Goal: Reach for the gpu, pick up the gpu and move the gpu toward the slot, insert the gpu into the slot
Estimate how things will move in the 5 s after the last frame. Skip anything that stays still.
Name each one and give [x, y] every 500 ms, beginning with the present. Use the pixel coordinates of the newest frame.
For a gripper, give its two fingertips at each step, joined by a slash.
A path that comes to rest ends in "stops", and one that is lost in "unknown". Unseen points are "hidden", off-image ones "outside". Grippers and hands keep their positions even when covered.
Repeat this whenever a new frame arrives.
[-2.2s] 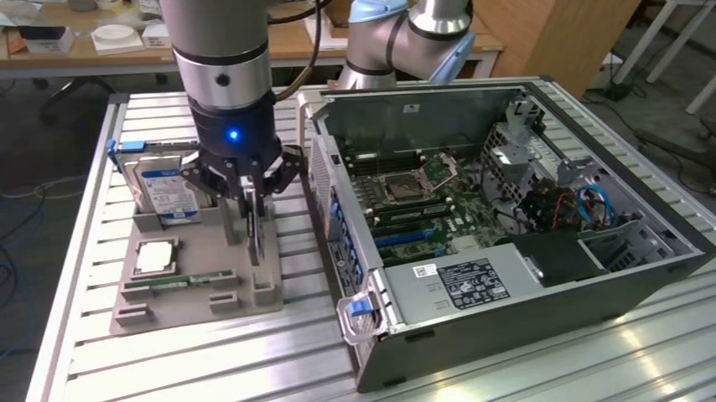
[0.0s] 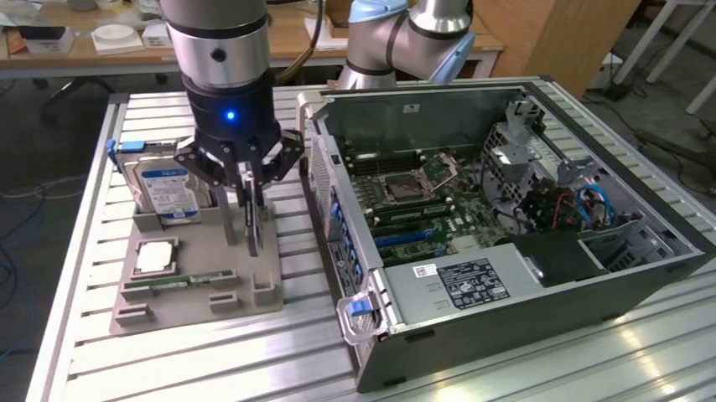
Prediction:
graphics card: [253, 212] [253, 208] [252, 203] [251, 199] [250, 193] [249, 185] [248, 177] [247, 169] [246, 160] [244, 152] [242, 144]
gripper: [258, 203]/[245, 204] [258, 199]/[244, 200] [257, 194]/[243, 195] [257, 190]/[243, 191] [256, 185]/[242, 186] [255, 178]/[241, 179] [254, 170]/[240, 171] [253, 162]/[238, 163] [252, 154]/[237, 155] [251, 145]/[235, 146] [250, 137]/[234, 138]

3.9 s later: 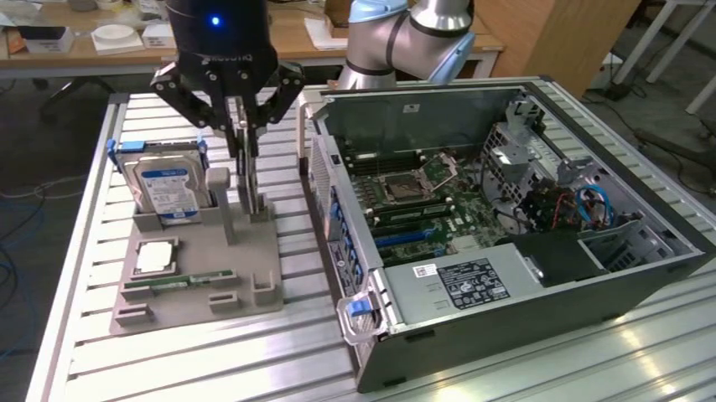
graphics card: [246, 162] [245, 154] [243, 146] [241, 137] [240, 132] [239, 126] [252, 124] [269, 123] [290, 122] [304, 120] [317, 119]
gripper: [252, 156]/[237, 157] [251, 147]/[236, 148] [250, 139]/[234, 140] [249, 130]/[233, 131] [248, 123]/[231, 124] [248, 120]/[231, 121] [258, 119]/[242, 120] [276, 118]/[259, 118] [293, 116]/[277, 117] [308, 115]/[293, 116] [323, 114]/[308, 114]

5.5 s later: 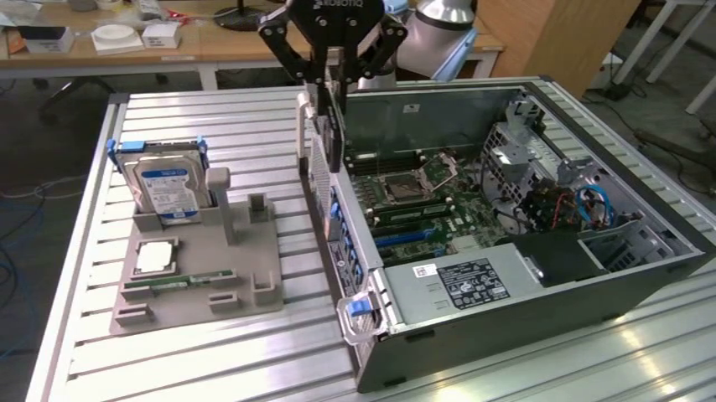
graphics card: [331, 117] [344, 117] [356, 116] [368, 115] [381, 115] [394, 114] [405, 113] [416, 112] [425, 111] [433, 110] [442, 109]
gripper: [337, 113]/[322, 113] [350, 112]/[335, 112] [362, 111]/[348, 111] [374, 110]/[359, 111] [385, 109]/[371, 110] [396, 108]/[382, 109] [407, 108]/[393, 108] [417, 107]/[404, 107] [427, 106]/[414, 106] [437, 105]/[424, 106] [447, 105]/[434, 105]

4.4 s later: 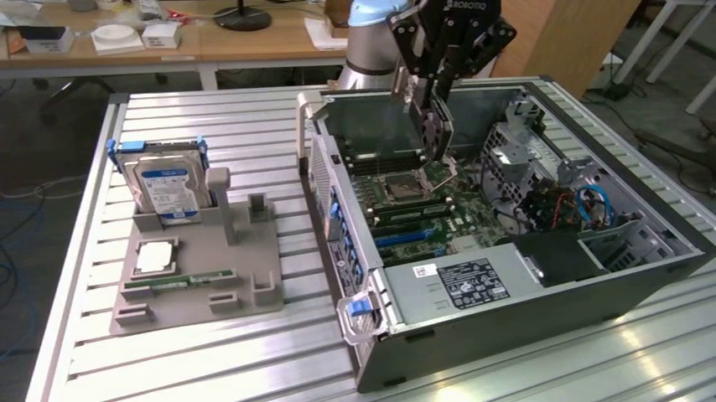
graphics card: [431, 111] [440, 109] [449, 109] [452, 108] [453, 108] [454, 108] [455, 108] [453, 108] [451, 108] stops
gripper: [435, 106]/[422, 106] [445, 105]/[432, 105] [454, 104]/[441, 104] stops

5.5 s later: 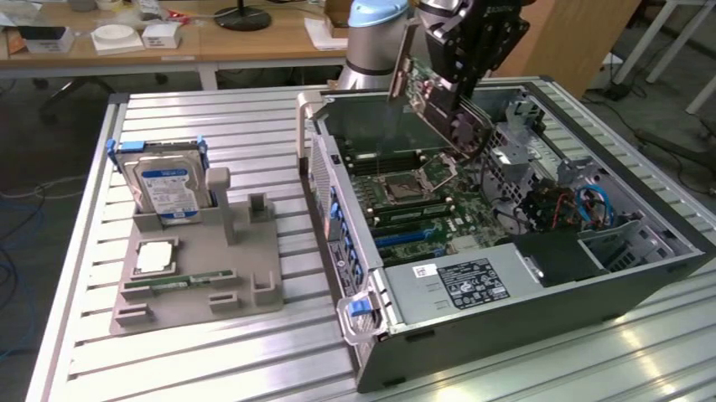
graphics card: [445, 107] [443, 107] [441, 108] [440, 108] [438, 109] [437, 110] [437, 111] [435, 113] stops

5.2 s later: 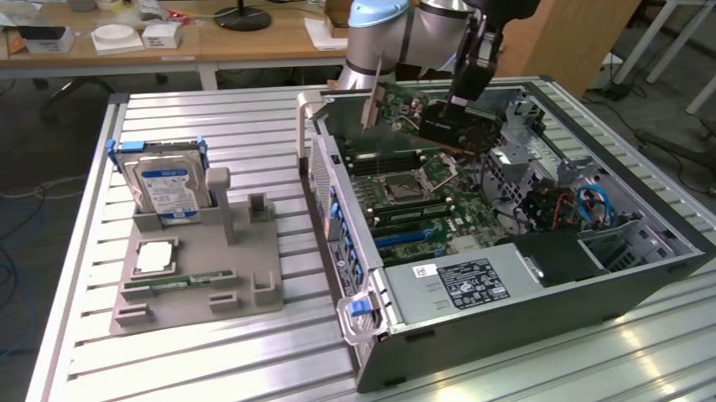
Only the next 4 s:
graphics card: [433, 117] [433, 119] [432, 121] [432, 123] [432, 125] [434, 127] [436, 129] [439, 131] [441, 133]
gripper: [450, 113]/[449, 120] [449, 114]/[450, 121] [449, 114]/[450, 122] [449, 115]/[451, 123] [448, 116]/[452, 124] [450, 117]/[454, 125] [453, 118]/[458, 126] stops

